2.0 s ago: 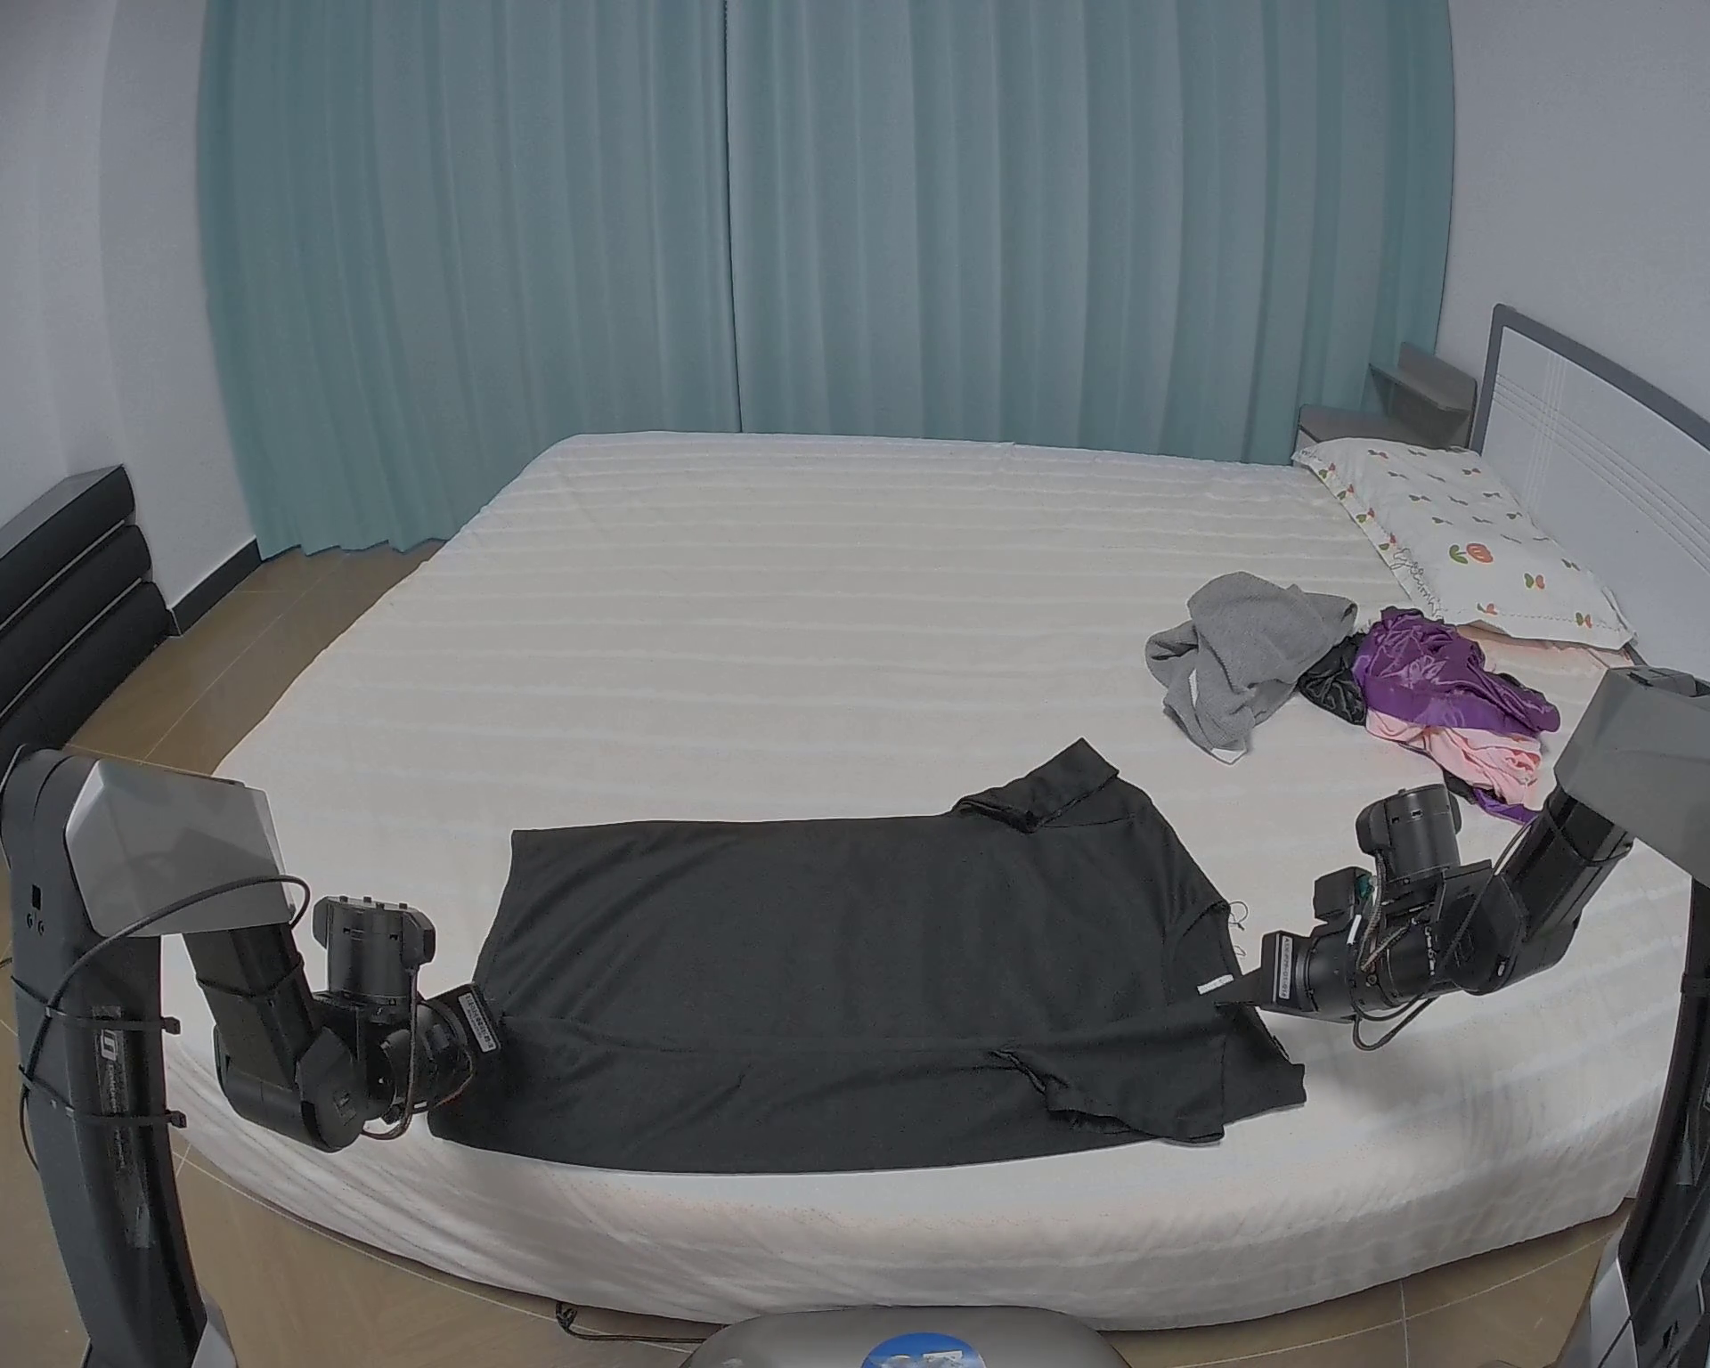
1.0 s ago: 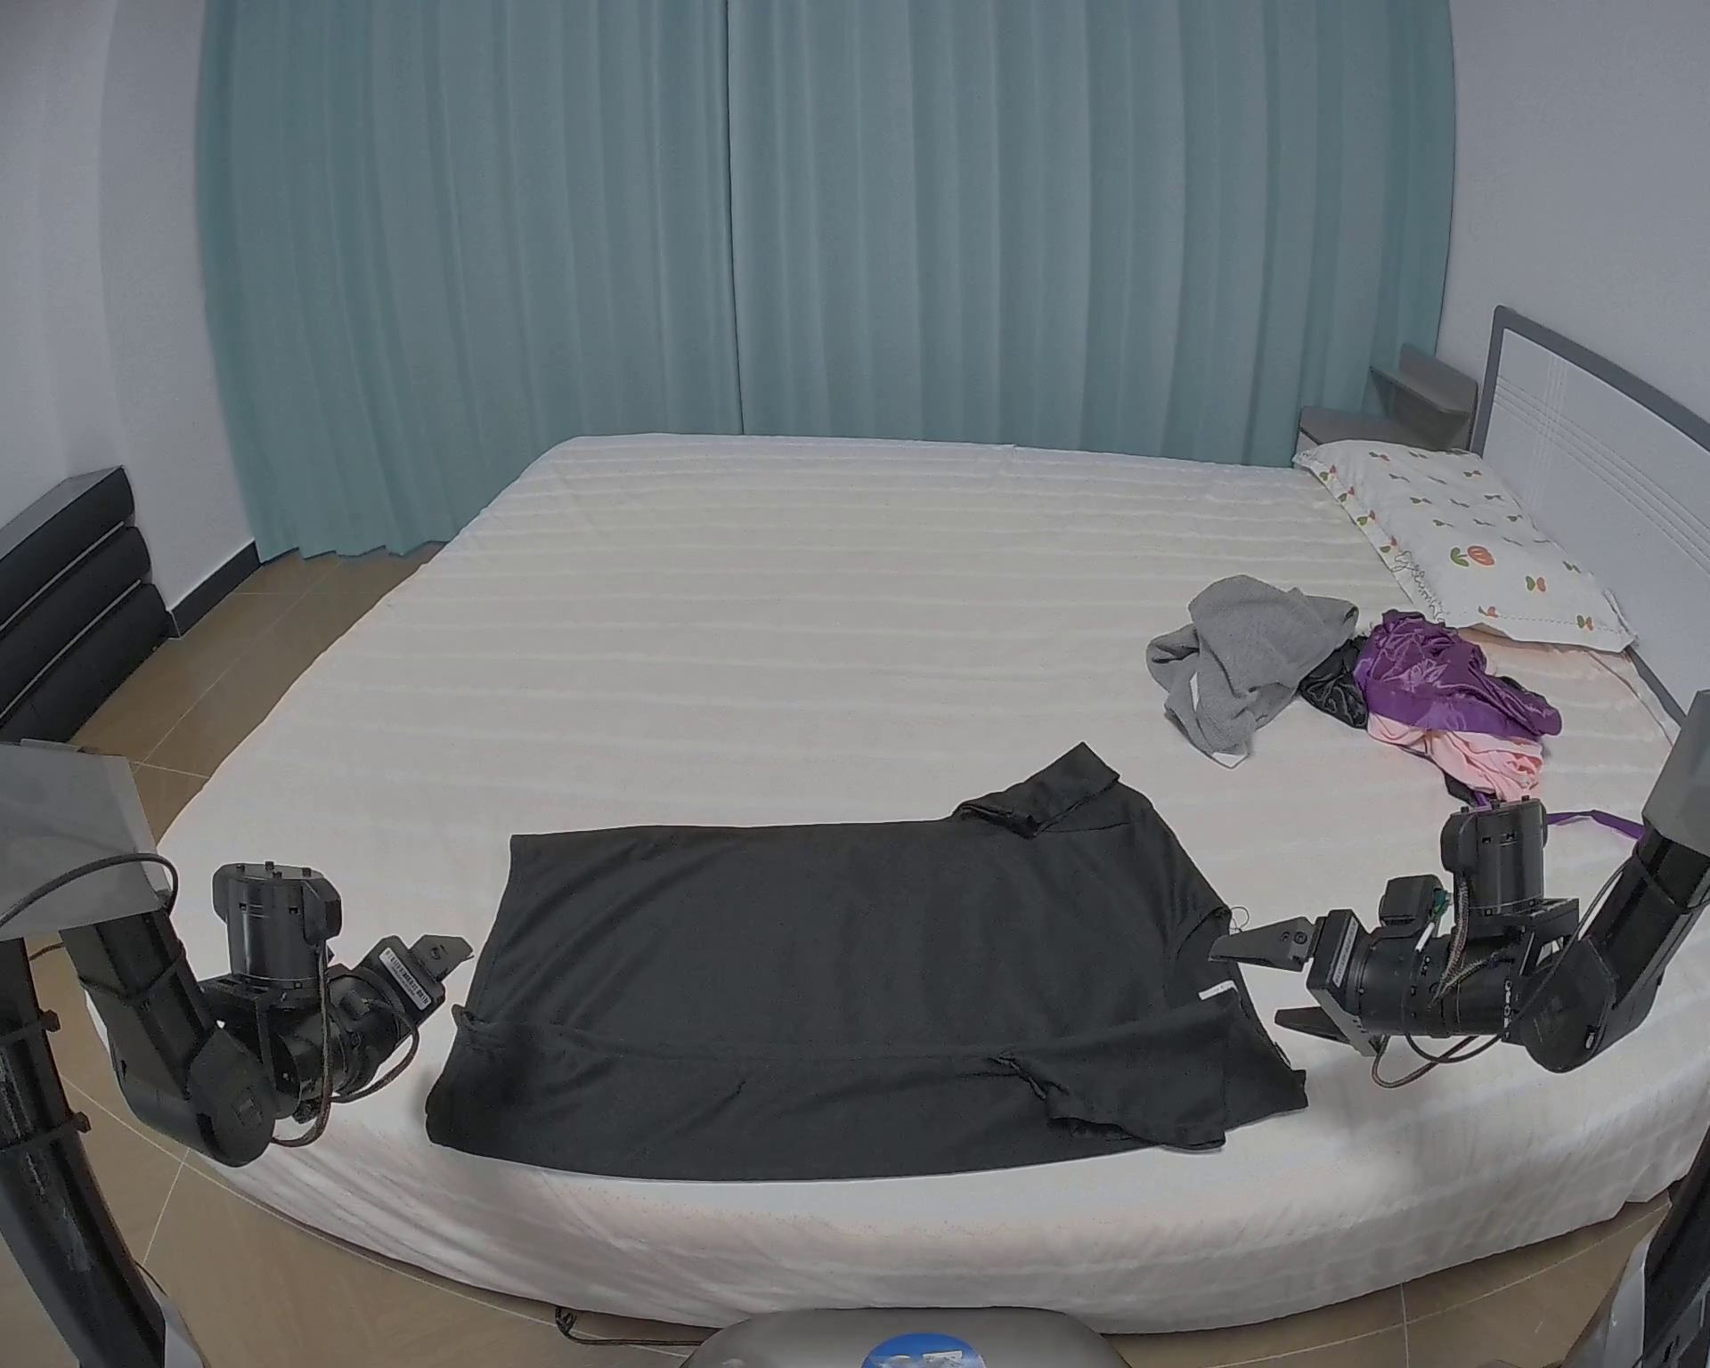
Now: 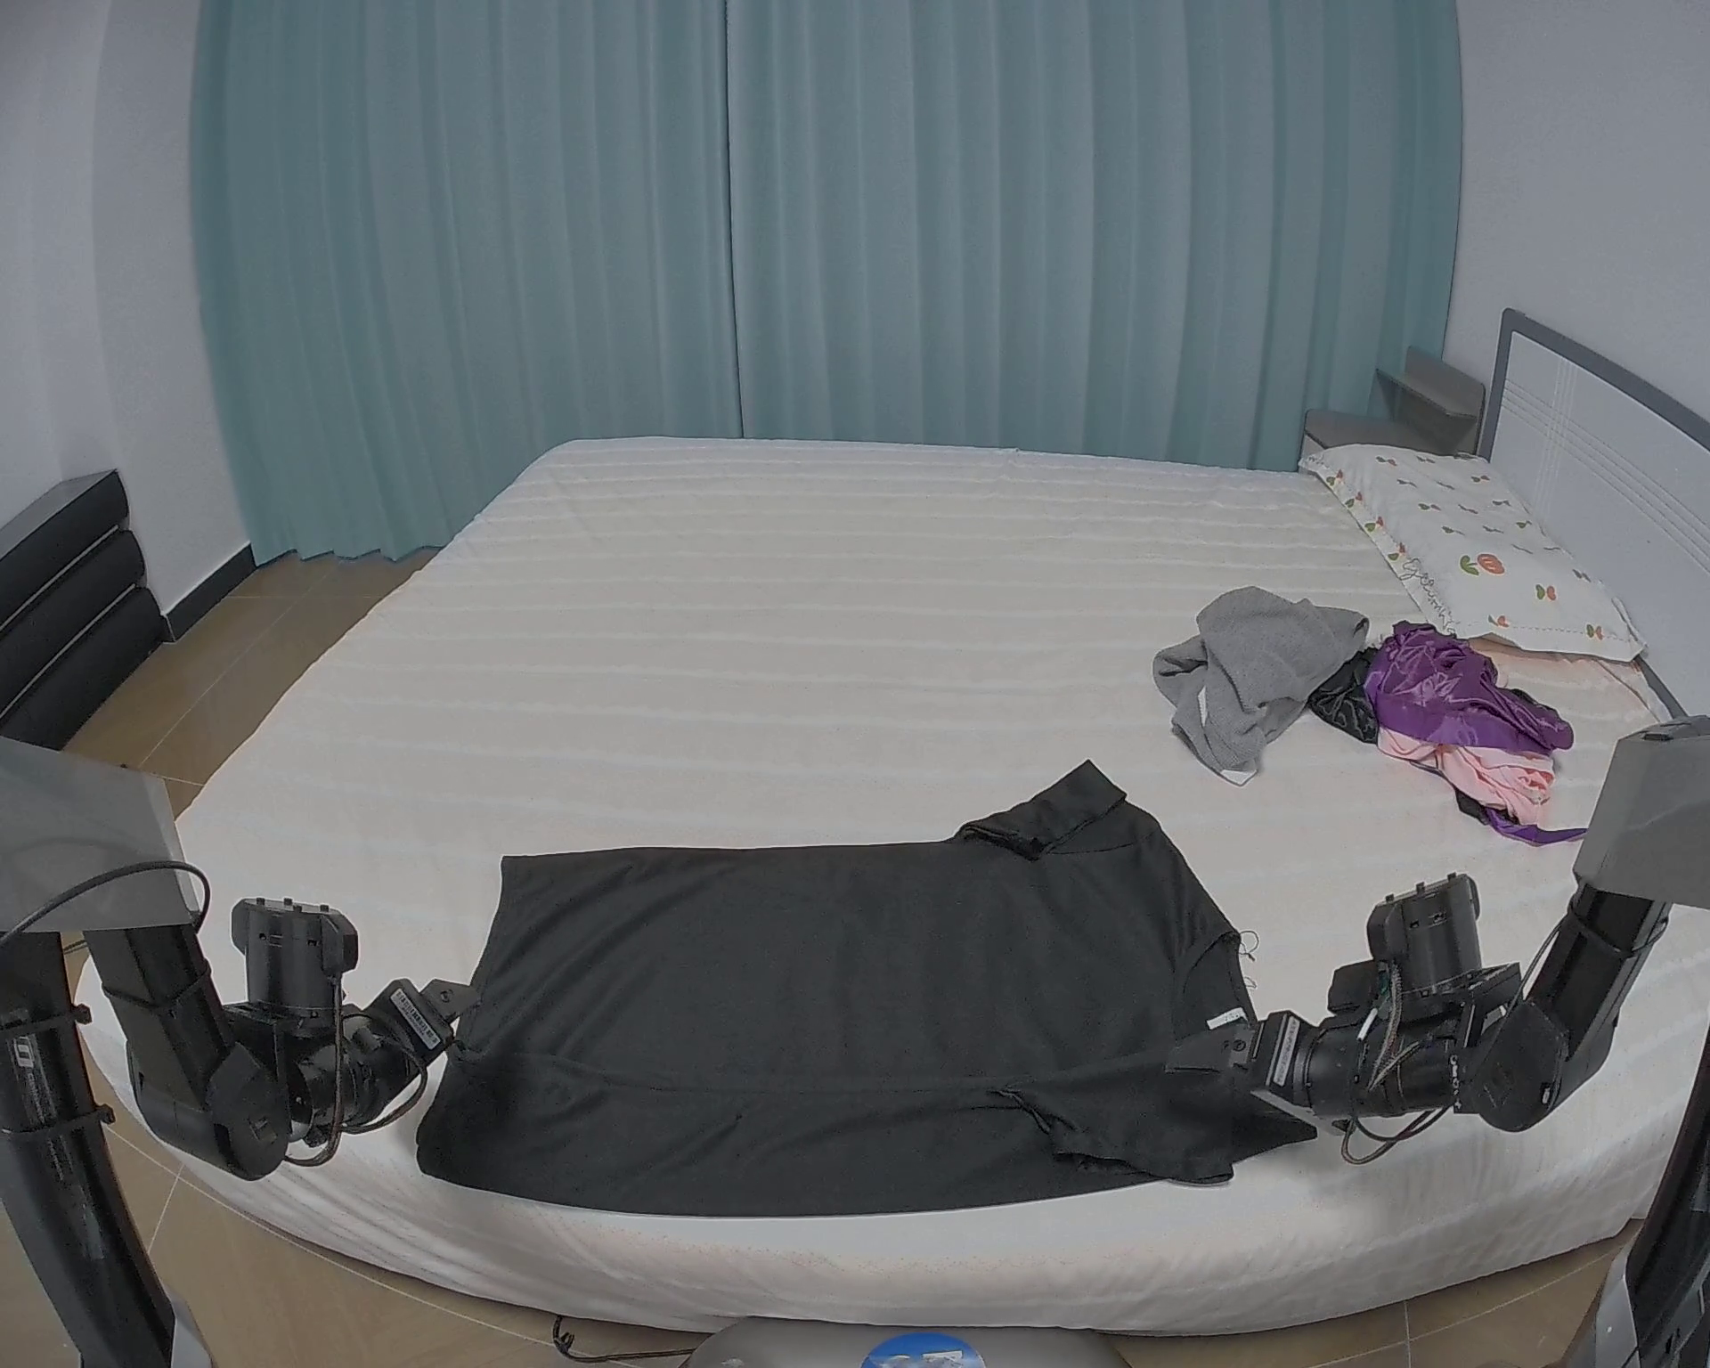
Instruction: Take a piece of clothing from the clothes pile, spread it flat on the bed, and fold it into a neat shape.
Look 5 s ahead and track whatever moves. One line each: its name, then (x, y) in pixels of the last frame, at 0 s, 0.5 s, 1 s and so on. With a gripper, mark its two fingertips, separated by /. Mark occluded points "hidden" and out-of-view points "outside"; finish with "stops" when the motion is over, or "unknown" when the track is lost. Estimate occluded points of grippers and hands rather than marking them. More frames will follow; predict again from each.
robot's right gripper: (1175, 1060)/(1258, 1104) (1162, 1086)/(1249, 1124) (1152, 1092)/(1239, 1121) (1209, 1121)/(1214, 1122) (1234, 1097)/(1239, 1098) (1238, 1098)/(1243, 1099) (1187, 1056)/(1273, 1078) (1172, 1014)/(1241, 1043) (1218, 1020)/(1222, 1022) (1223, 1016)/(1230, 1019) (1183, 1005)/(1261, 1042)

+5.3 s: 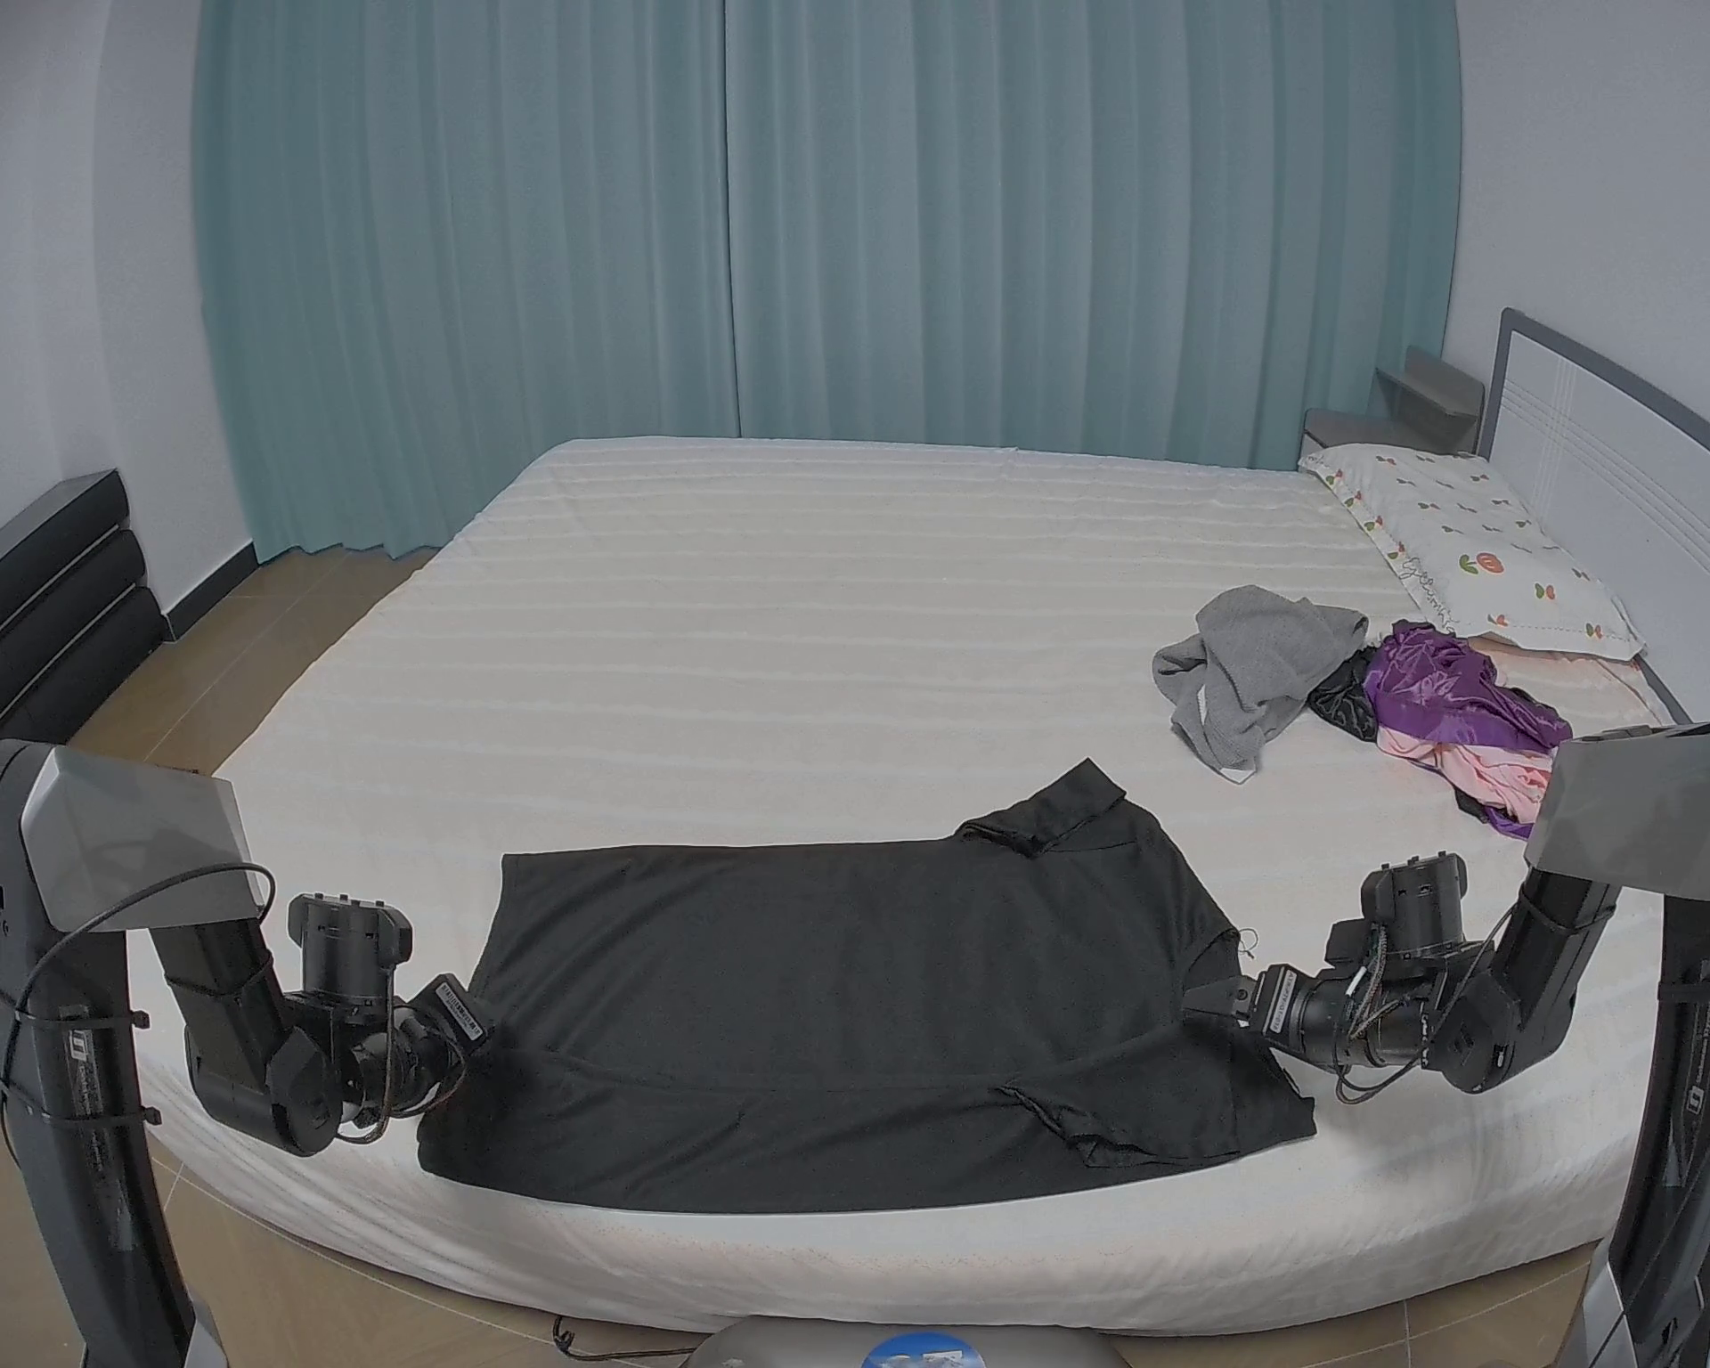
robot's left gripper: (445, 1047)/(487, 1011) (443, 1038)/(448, 1033) (438, 1031)/(442, 1026) (438, 1031)/(443, 1026) (432, 1027)/(437, 1023) (403, 1031)/(409, 1027) (391, 1058)/(397, 1056) (378, 1093)/(385, 1092) (362, 1106)/(369, 1105) (386, 1072)/(393, 1070) (428, 1065)/(435, 1062)
robot's right gripper: (1189, 1003)/(1267, 1039) (1200, 973)/(1277, 1009) (1174, 991)/(1255, 999) (1193, 1013)/(1216, 1012) (1220, 1017)/(1224, 1017) (1275, 1044)/(1279, 1044) (1304, 1069)/(1308, 1069) (1314, 1075)/(1318, 1075) (1321, 1078)/(1325, 1078) (1292, 1018)/(1296, 1019) (1256, 1002)/(1260, 1003)

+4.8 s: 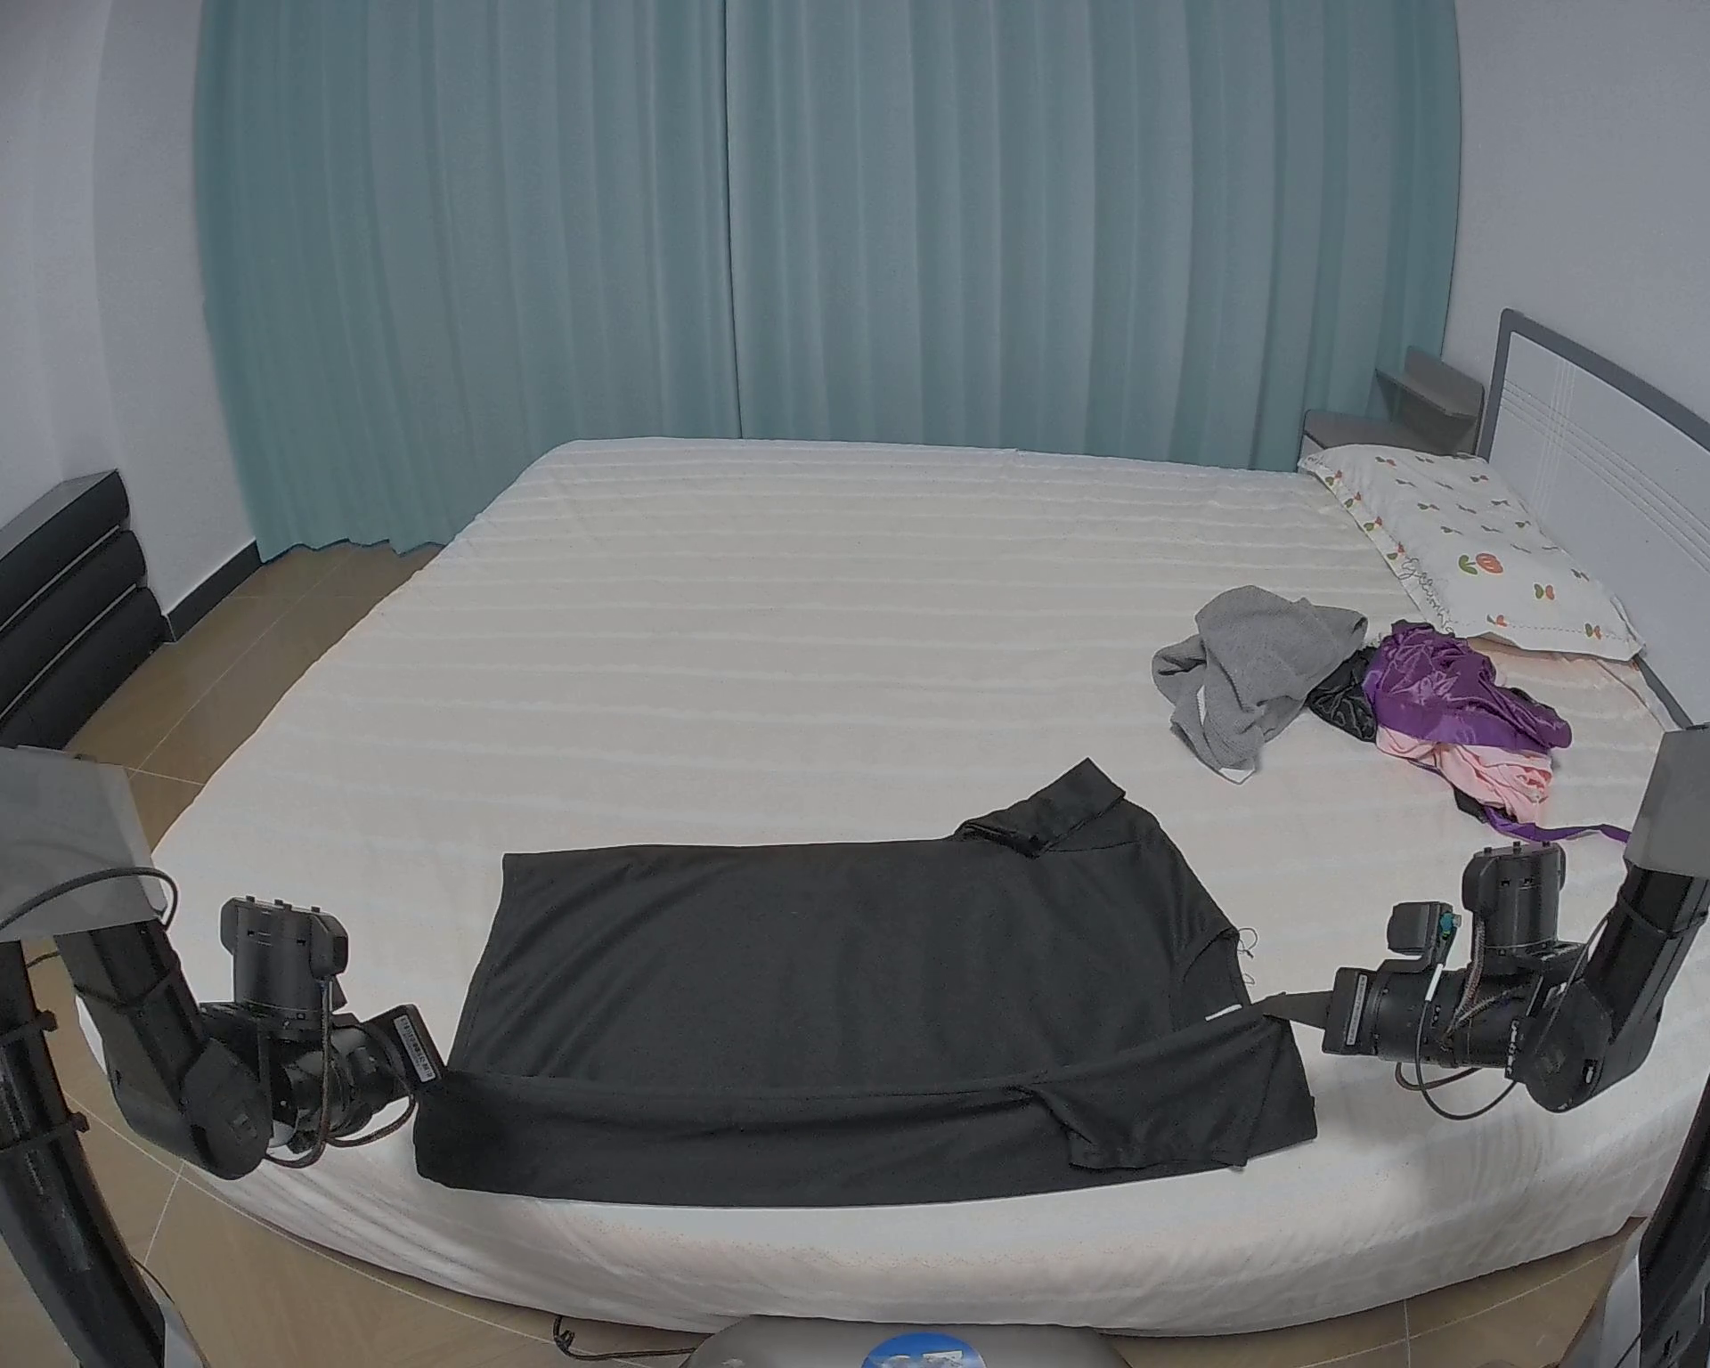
black T-shirt: (876, 1013) (874, 1010) (874, 1010) (874, 1010) (874, 1016) (874, 1044) (889, 1051) (909, 1053) (929, 1055) stops
robot's left gripper: (416, 1057)/(423, 1055) (445, 1063)/(451, 1060) (446, 1059)/(452, 1056) (405, 1082)/(493, 1028) (385, 1072)/(462, 1002) (385, 1078)/(461, 1009) (383, 1078)/(459, 1008) (392, 1051)/(468, 980) (450, 948)/(524, 876) (518, 875)/(591, 810) (540, 906)/(613, 846)
robot's right gripper: (1270, 1006)/(1274, 1007) (1239, 1009)/(1243, 1009) (1227, 1006)/(1231, 1007) (1196, 993)/(1266, 1016) (1217, 958)/(1276, 1007) (1215, 968)/(1274, 1017) (1214, 970)/(1274, 1019) (1214, 960)/(1273, 1009) (1212, 964)/(1271, 1014) (1212, 973)/(1268, 1026) (1207, 972)/(1261, 1029)

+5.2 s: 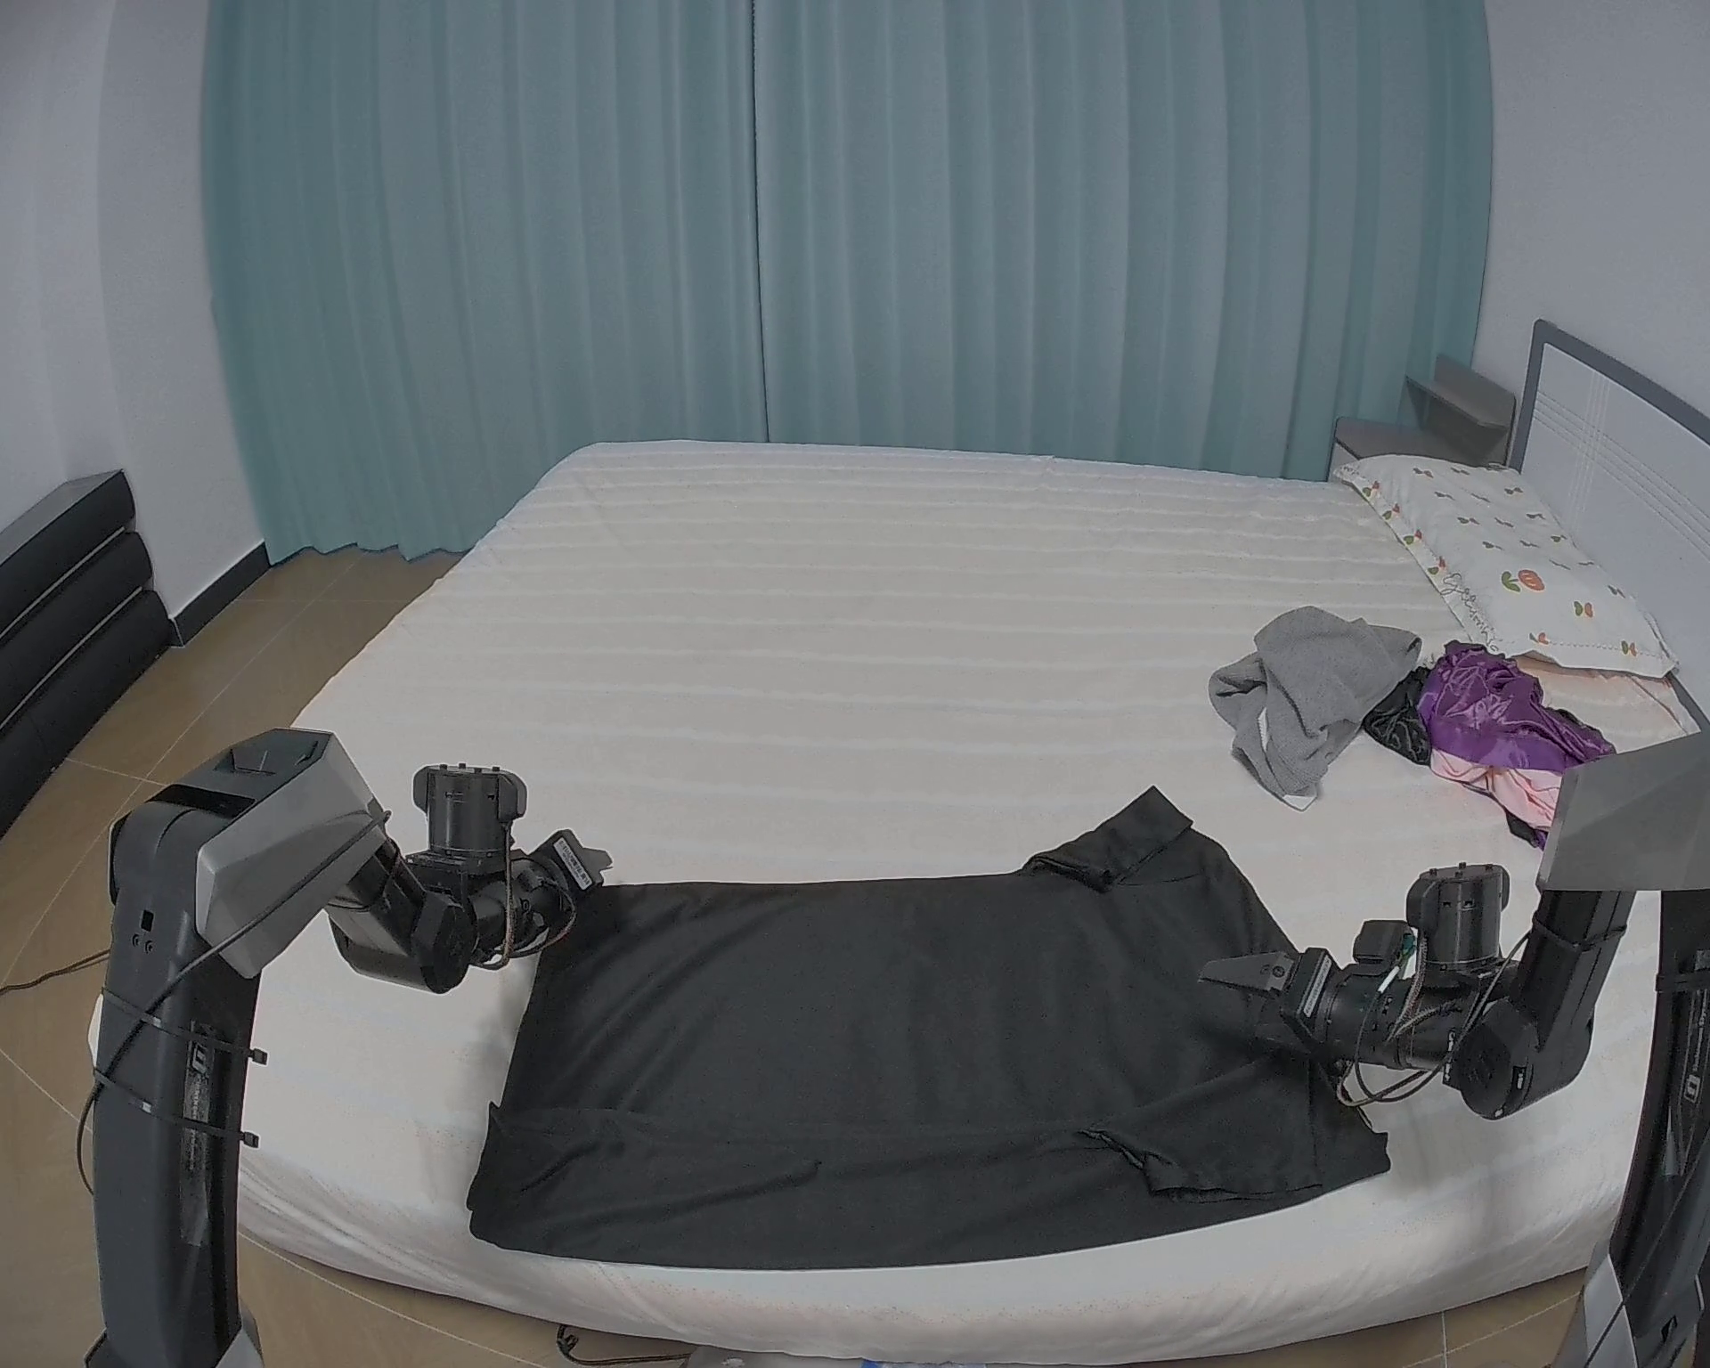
robot's left gripper: (561, 896)/(603, 862) (570, 865)/(574, 861) stops
robot's right gripper: (1207, 974)/(1261, 1030) (1170, 909)/(1237, 964) (1093, 824)/(1171, 880) (1056, 820)/(1136, 872) (1050, 762)/(1123, 816) (1058, 710)/(1131, 755) (1080, 725)/(1158, 765) (1097, 784)/(1176, 823) (1066, 825)/(1145, 871) (1061, 777)/(1130, 839) (1072, 681)/(1130, 745)

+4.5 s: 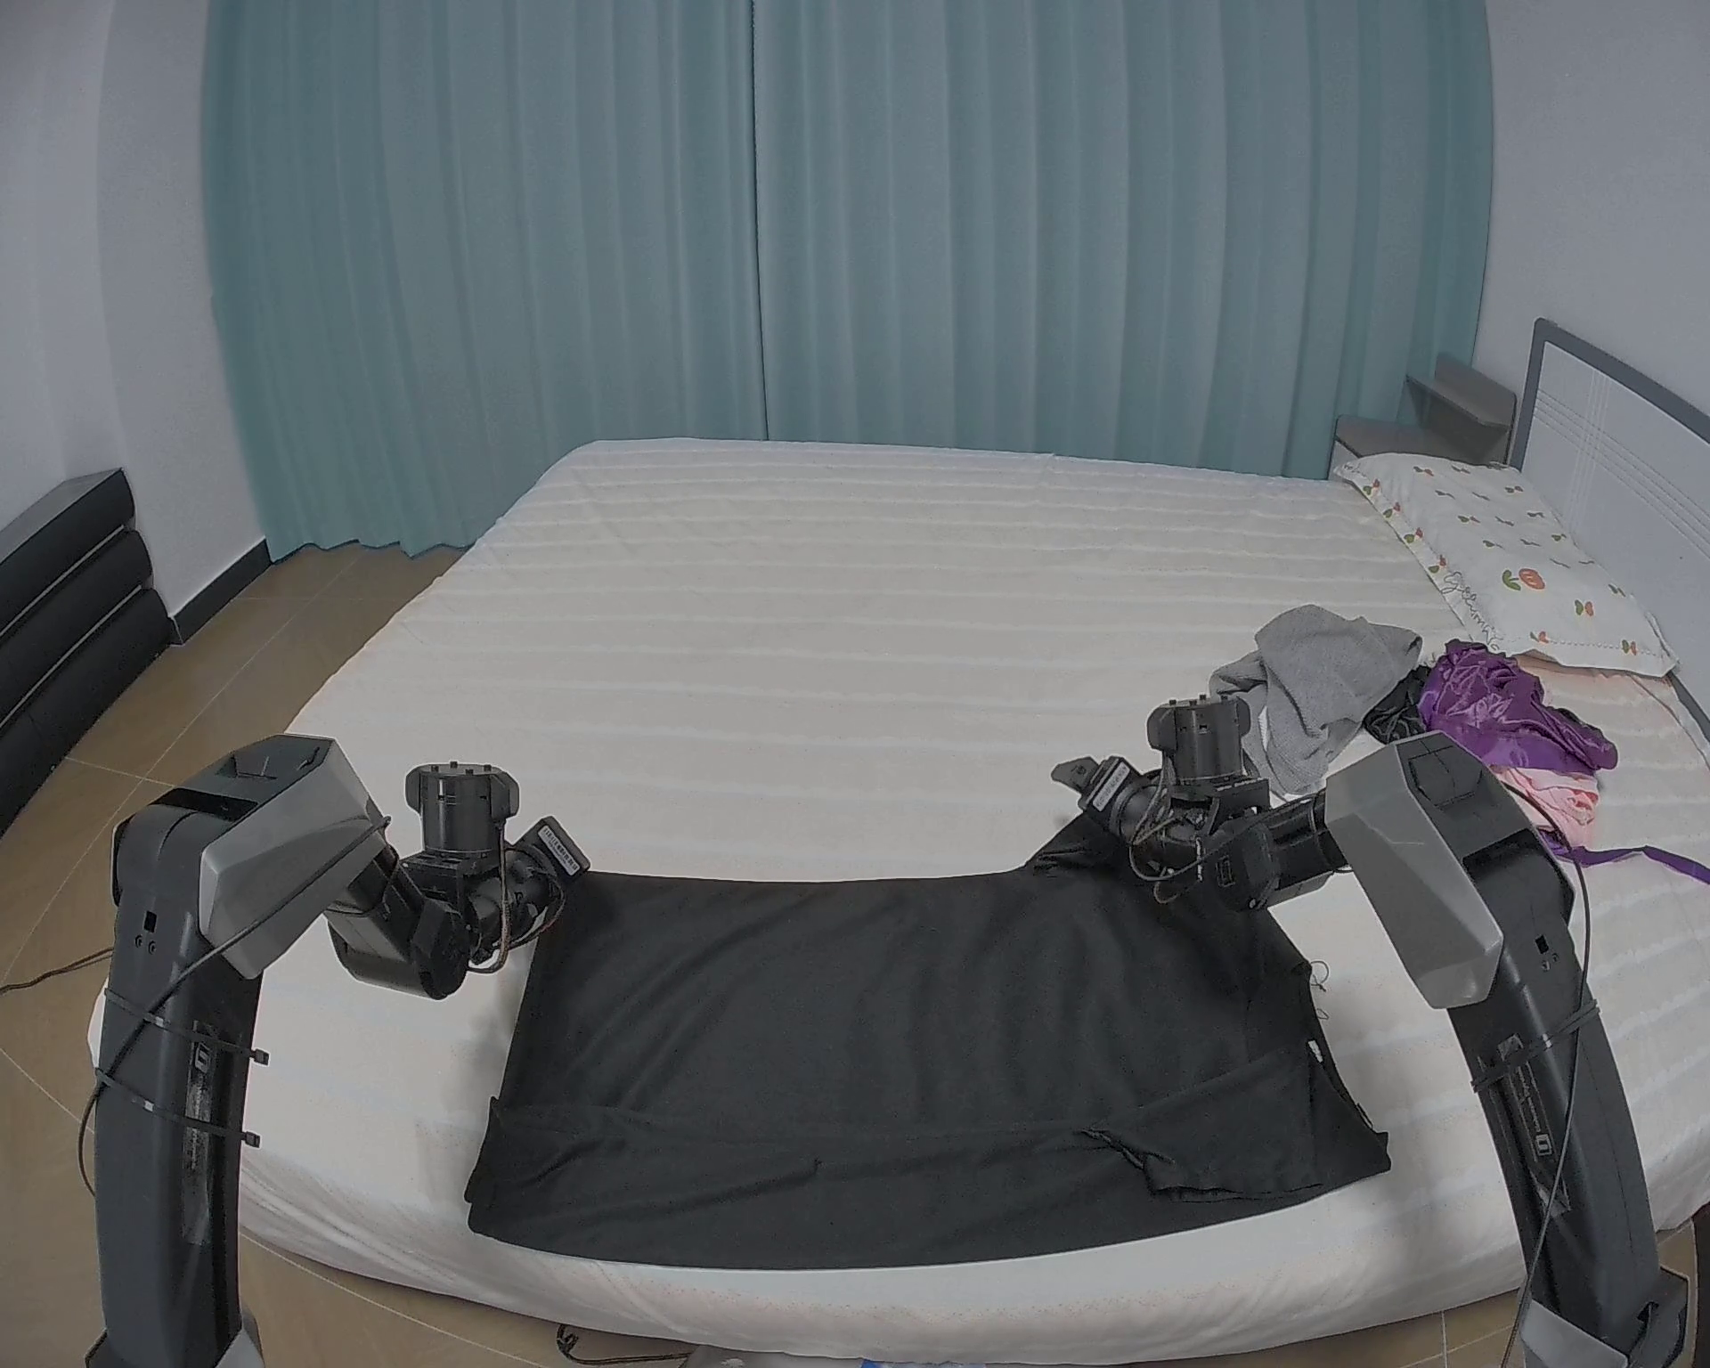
robot's left gripper: (561, 864)/(565, 860) (561, 864)/(565, 861) (561, 865)/(565, 861) (562, 864)/(566, 861) (562, 864)/(566, 860) (551, 865)/(555, 861) (530, 843)/(534, 840) (522, 834)/(526, 830) (522, 834)/(526, 830) (516, 848)/(519, 844) (509, 873)/(513, 869)
robot's right gripper: (1061, 777)/(1130, 839) (1072, 681)/(1130, 745) (1135, 742)/(1204, 795) (1161, 786)/(1230, 833) (1164, 812)/(1218, 844) (1204, 817)/(1208, 819) (1228, 776)/(1232, 779) (1243, 766)/(1247, 769) (1249, 768)/(1253, 771) (1249, 793)/(1253, 796) (1258, 826)/(1261, 829)

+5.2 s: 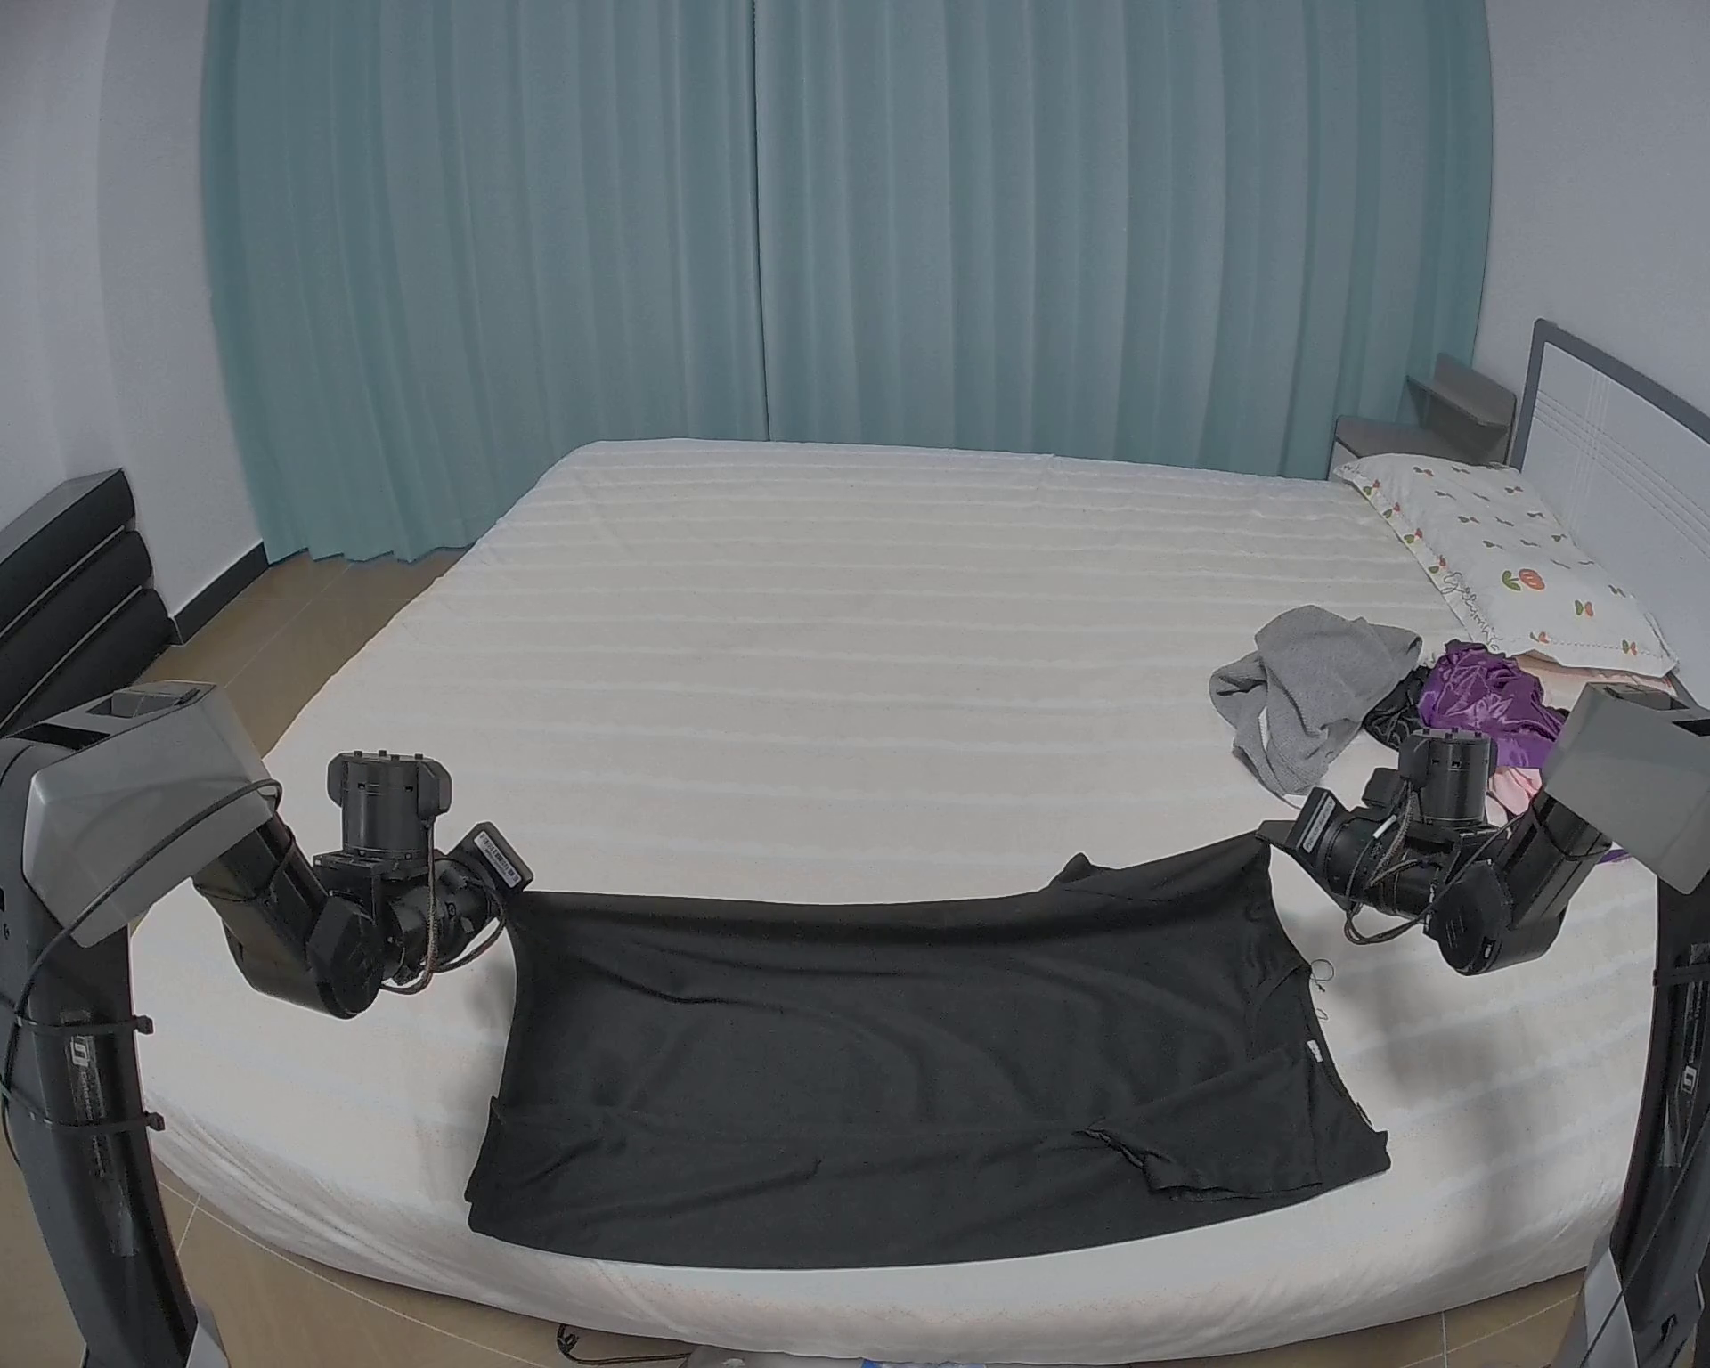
black T-shirt: (927, 1063) (927, 1074) (927, 1042) (927, 1042) (929, 1042) (931, 1056) (932, 1074) (932, 1098) stops
robot's left gripper: (503, 883)/(507, 879) (493, 905)/(498, 901) (504, 850)/(508, 846) (514, 854)/(519, 850) (532, 856)/(535, 852) (515, 888)/(519, 884) (500, 925)/(504, 921) (487, 1002)/(492, 999) (481, 1061)/(486, 1059) (489, 1101)/(494, 1099) (447, 1115)/(543, 1075)
robot's right gripper: (1265, 832)/(1268, 835) (1284, 852)/(1287, 855) (1278, 787)/(1281, 791) (1257, 781)/(1260, 784) (1256, 786)/(1259, 789) (1258, 808)/(1261, 811) (1281, 852)/(1284, 855) (1304, 921)/(1307, 923) (1310, 962)/(1314, 963) (1307, 1002)/(1311, 1003) (1262, 967)/(1335, 992)

